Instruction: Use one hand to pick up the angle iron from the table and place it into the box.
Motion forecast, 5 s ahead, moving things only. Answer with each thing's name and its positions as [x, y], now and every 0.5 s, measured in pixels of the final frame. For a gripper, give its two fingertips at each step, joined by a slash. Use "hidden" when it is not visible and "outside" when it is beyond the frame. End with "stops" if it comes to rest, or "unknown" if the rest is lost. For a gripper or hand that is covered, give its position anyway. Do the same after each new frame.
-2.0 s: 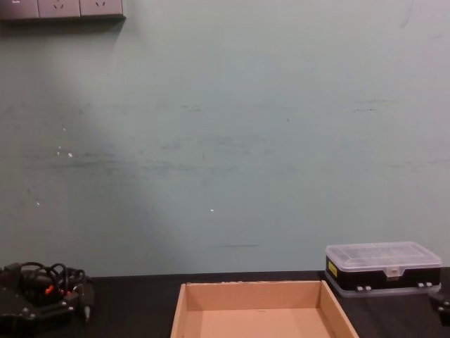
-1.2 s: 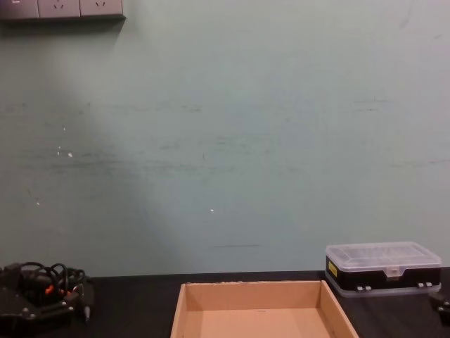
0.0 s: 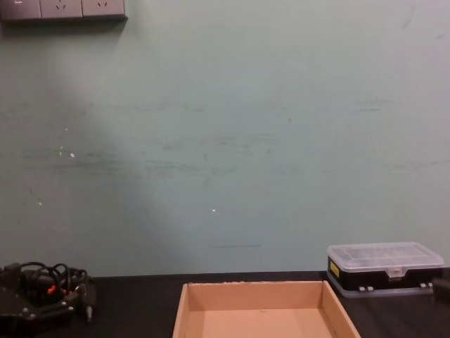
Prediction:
silver angle bracket: hidden hidden hidden hidden hidden hidden hidden hidden [375, 273] [304, 240] [265, 273]
robot's right gripper: [438, 291]/outside outside outside outside outside outside outside outside [369, 263]/[373, 259] [287, 233]/[292, 230] [253, 272]/[257, 269]

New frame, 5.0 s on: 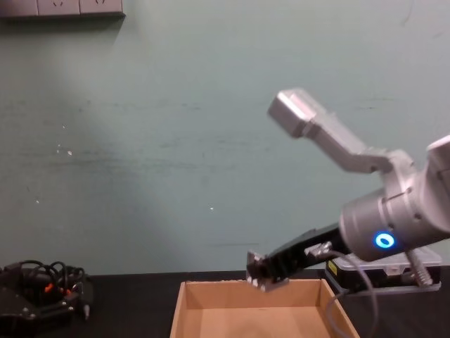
silver angle bracket: [265, 273] [257, 299] [256, 327] stops
robot's right gripper: [253, 272]/[257, 269] [244, 298]/[249, 295] [237, 301]/[253, 290] [228, 308]/[261, 284] [238, 266]/[277, 242] [300, 334]/[323, 285] outside outside outside outside outside

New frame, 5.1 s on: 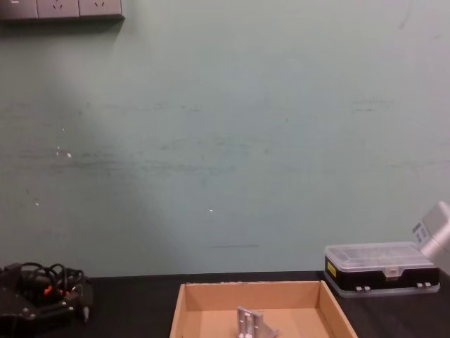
silver angle bracket: hidden hidden hidden [290, 291] [310, 277] [311, 293] [323, 328] [326, 336] [326, 336] [326, 336] hidden
robot's right gripper: outside outside outside [296, 289]/[300, 284] [310, 275]/[314, 272] [306, 292]/[311, 289] [298, 295]/[314, 284] [290, 300]/[322, 277] [263, 287]/[296, 259] outside/[243, 305] outside

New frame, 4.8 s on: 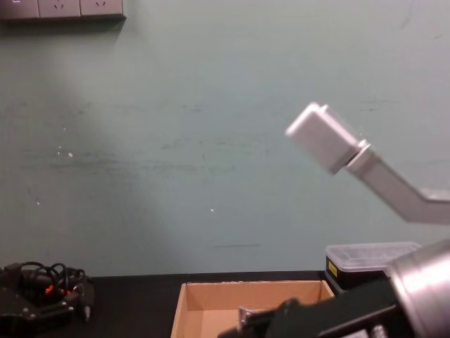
silver angle bracket: hidden hidden hidden hidden hidden hidden hidden [184, 332] [225, 285] [236, 311] [239, 320]
robot's right gripper: outside outside outside outside outside outside outside [195, 321]/[198, 317] [236, 264]/[239, 262] [244, 289]/[247, 286] [241, 309]/[244, 305]

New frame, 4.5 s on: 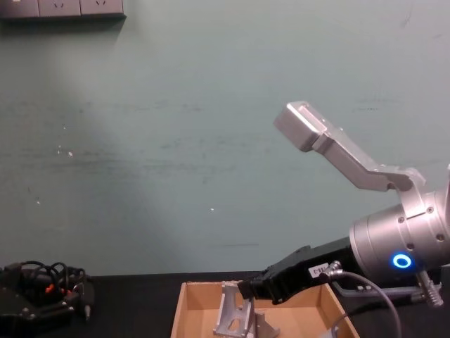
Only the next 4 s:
silver angle bracket: [236, 311] [239, 320] [241, 329] [243, 335] stops
robot's right gripper: [244, 289]/[247, 286] [241, 309]/[244, 305] [242, 315]/[245, 312] [234, 321]/[247, 307] [225, 329]/[254, 299] [225, 258]/[262, 233] [307, 249]/[353, 225] [320, 264]/[366, 237] [319, 261]/[366, 235]

